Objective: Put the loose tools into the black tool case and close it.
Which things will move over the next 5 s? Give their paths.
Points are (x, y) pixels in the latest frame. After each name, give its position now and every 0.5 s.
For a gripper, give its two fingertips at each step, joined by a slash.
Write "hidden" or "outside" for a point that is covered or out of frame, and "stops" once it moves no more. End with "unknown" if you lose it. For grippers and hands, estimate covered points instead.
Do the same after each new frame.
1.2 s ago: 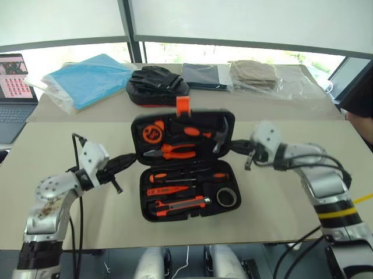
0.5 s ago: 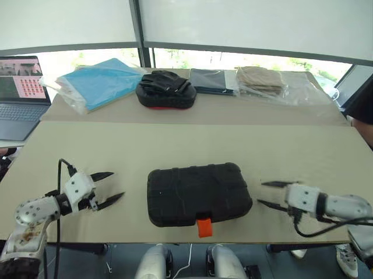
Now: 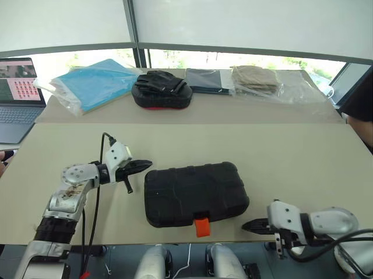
black tool case with orange latch: (195, 195) (181, 177) (177, 168) (178, 168) (179, 168) (180, 168) (180, 168) (179, 168) (176, 167) stops
left gripper: (152, 162)/(152, 164) (140, 174)/(140, 177) (140, 168)/(140, 170) (163, 154)/(163, 156) (184, 158)/(184, 160) (185, 160)/(185, 163) (186, 162)/(186, 164) (188, 163)/(188, 165) (189, 162)/(189, 164) stops
right gripper: (242, 226)/(242, 228) (219, 176)/(219, 178) (219, 172)/(219, 174) (223, 189)/(223, 191) (216, 188)/(216, 190) (218, 187)/(218, 189) (216, 183)/(216, 185) (211, 183)/(211, 184) (205, 181)/(205, 183) (201, 178)/(201, 181) (200, 177)/(200, 180)

